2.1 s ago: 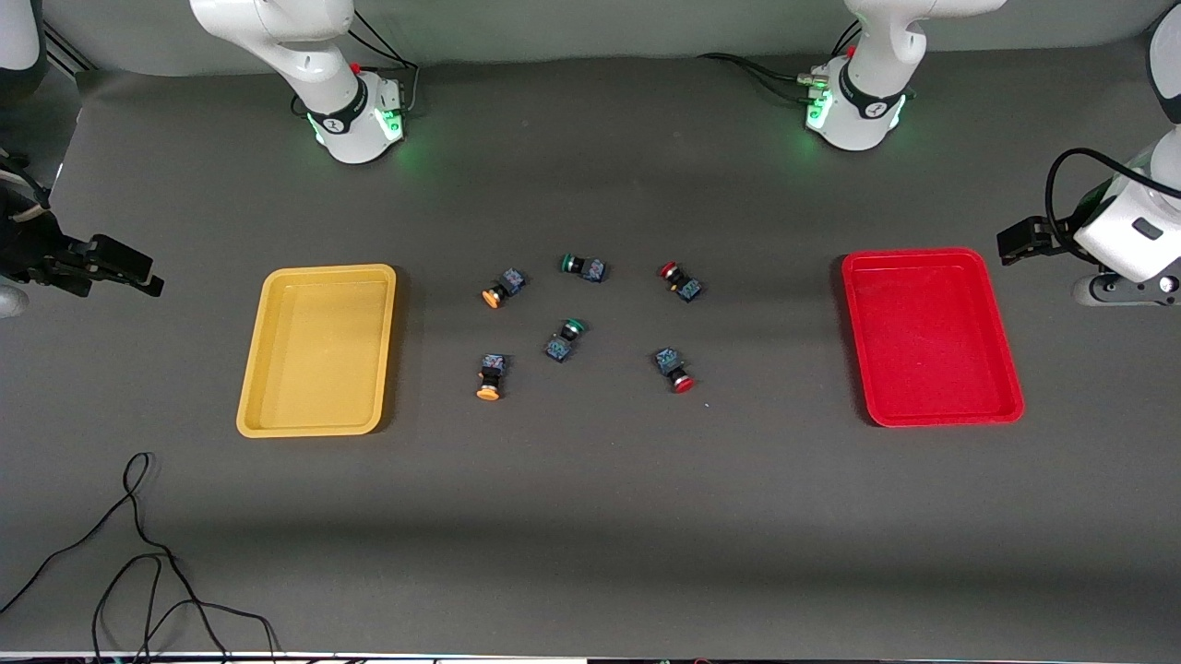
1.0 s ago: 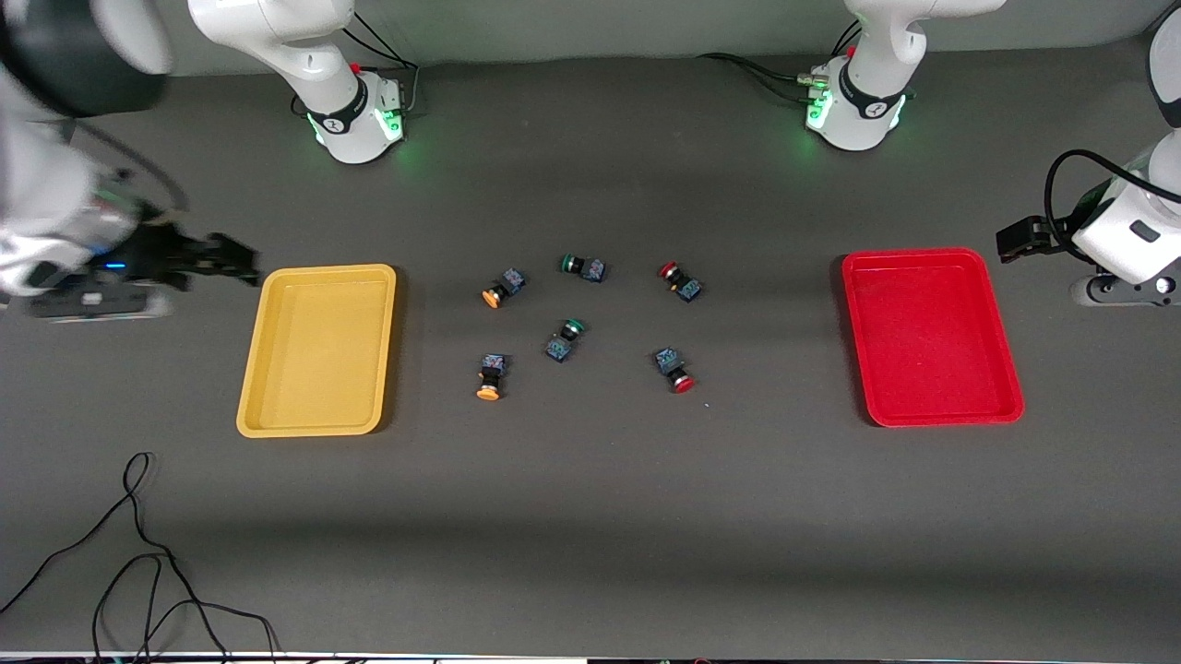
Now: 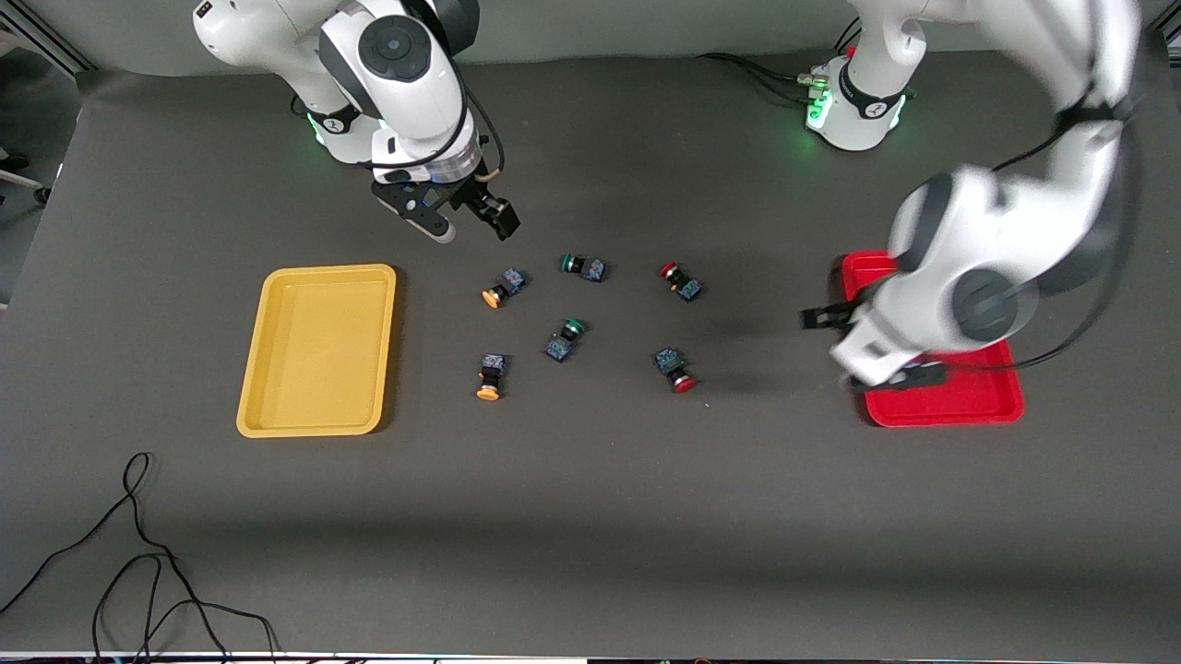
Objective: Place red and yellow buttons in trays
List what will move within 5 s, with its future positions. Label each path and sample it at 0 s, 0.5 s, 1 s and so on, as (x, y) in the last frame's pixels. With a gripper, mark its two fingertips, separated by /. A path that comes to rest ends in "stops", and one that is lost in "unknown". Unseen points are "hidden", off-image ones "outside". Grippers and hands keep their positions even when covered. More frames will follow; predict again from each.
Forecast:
yellow push button: (504, 288) (504, 288) (504, 288) (510, 289) (502, 278) (412, 301) (297, 335) (250, 357) (271, 367) stops
red push button: (681, 280) (681, 280) (681, 280) (681, 280) (708, 270) (775, 282) (853, 301) (891, 310) hidden (888, 312) (888, 312)
robot's left gripper: (811, 319)/(870, 313) (723, 327)/(769, 303) (683, 324)/(721, 297) (677, 305)/(702, 289) (689, 290)/(706, 280) (877, 301)/(900, 295) (902, 317)/(923, 314) (889, 320)/(936, 313) (812, 331)/(869, 317) (664, 356)/(709, 332) (652, 372)/(691, 345)
robot's right gripper: (460, 208)/(503, 236) (480, 258)/(515, 284) (488, 279)/(519, 303) (504, 286)/(519, 298) (506, 268)/(524, 280) (385, 301)/(409, 309) (226, 341)/(252, 339) (256, 363)/(277, 358) (253, 376)/(287, 367) (219, 370)/(271, 360) (356, 356)/(410, 357)

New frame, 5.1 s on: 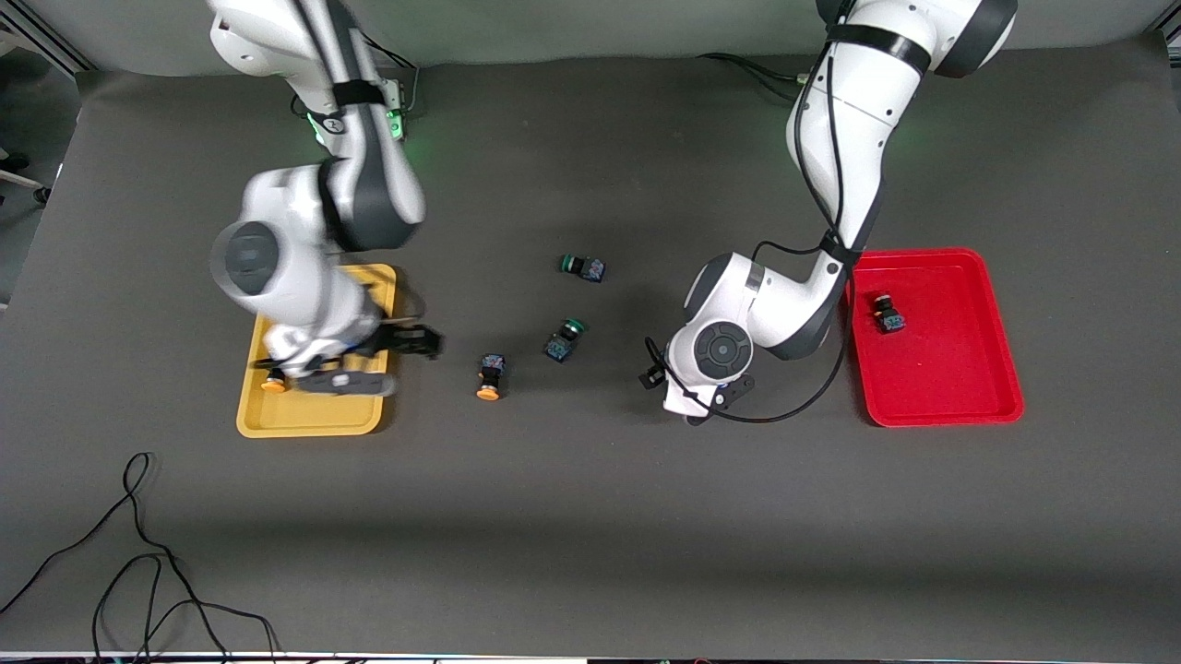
yellow push button: (491, 376) (491, 376) (491, 376) (497, 373) (457, 351) (336, 355) (331, 359) (343, 361) stops
red push button: hidden hidden (752, 372) (924, 353) (957, 343) (948, 346) stops
robot's left gripper: (653, 374)/(692, 347) (667, 376)/(686, 363) (745, 382)/(766, 373) (913, 351)/(938, 347) (942, 345)/(966, 342) (928, 346)/(980, 341) (975, 337)/(1035, 330) (1013, 251)/(1090, 244) (1014, 237)/(1093, 233) (1019, 225)/(1100, 220) (1017, 225)/(1098, 220)
robot's right gripper: (380, 353)/(433, 355) (466, 367)/(513, 374) (471, 376)/(510, 383) (491, 377)/(512, 381) (449, 349)/(473, 352) (316, 350)/(341, 348) (320, 364)/(341, 361) (322, 371)/(359, 365) (293, 380)/(341, 372) (246, 375)/(303, 366) (238, 345)/(300, 342)

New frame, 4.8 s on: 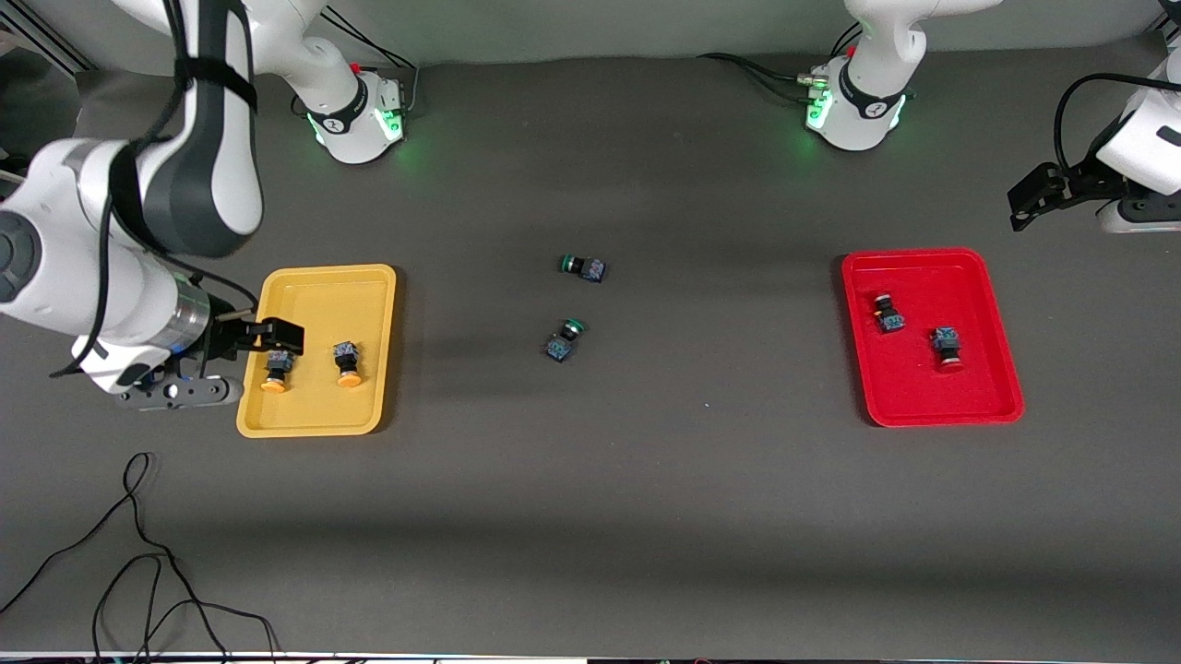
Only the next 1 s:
robot's right gripper: (236, 354)/(298, 349) (224, 338)/(285, 335) (167, 319)/(227, 317)

